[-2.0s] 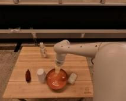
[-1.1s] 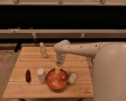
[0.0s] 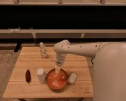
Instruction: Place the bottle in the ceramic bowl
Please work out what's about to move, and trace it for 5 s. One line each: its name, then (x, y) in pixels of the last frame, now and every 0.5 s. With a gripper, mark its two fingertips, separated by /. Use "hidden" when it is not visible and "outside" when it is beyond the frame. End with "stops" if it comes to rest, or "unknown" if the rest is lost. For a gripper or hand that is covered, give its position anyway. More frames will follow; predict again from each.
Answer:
robot's right gripper: (56, 74)/(59, 65) (56, 74)/(59, 65) (56, 74)/(59, 65) (56, 74)/(59, 65) (56, 74)/(59, 65) (56, 74)/(59, 65) (56, 74)/(59, 65) (56, 74)/(59, 65) (54, 70)/(57, 61) (53, 62)/(56, 54) (49, 57)/(53, 49)

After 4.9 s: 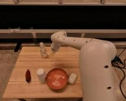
robot's right gripper: (50, 58)/(54, 50) (46, 54)/(50, 46) (46, 50)/(50, 43) (45, 50)/(49, 43) (44, 51)/(48, 44) (42, 53)/(46, 47) (41, 54)/(45, 48) (41, 53)/(46, 46) (43, 53)/(48, 46) (41, 53)/(47, 47) (40, 53)/(45, 46)

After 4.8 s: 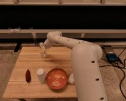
white labeled bottle: (43, 50) (43, 50) (43, 50) (47, 51) (53, 54) (56, 60) (57, 67) (57, 70) (57, 72) (57, 75) (56, 79)
robot's right gripper: (40, 53)/(46, 46) (40, 51)/(44, 47) (42, 49)/(42, 49) (46, 50)/(46, 49) (52, 53)/(52, 53) (55, 59)/(55, 59) (56, 68)/(56, 67) (55, 72)/(56, 68) (54, 78)/(56, 66) (54, 79)/(56, 67) (53, 79)/(55, 67)

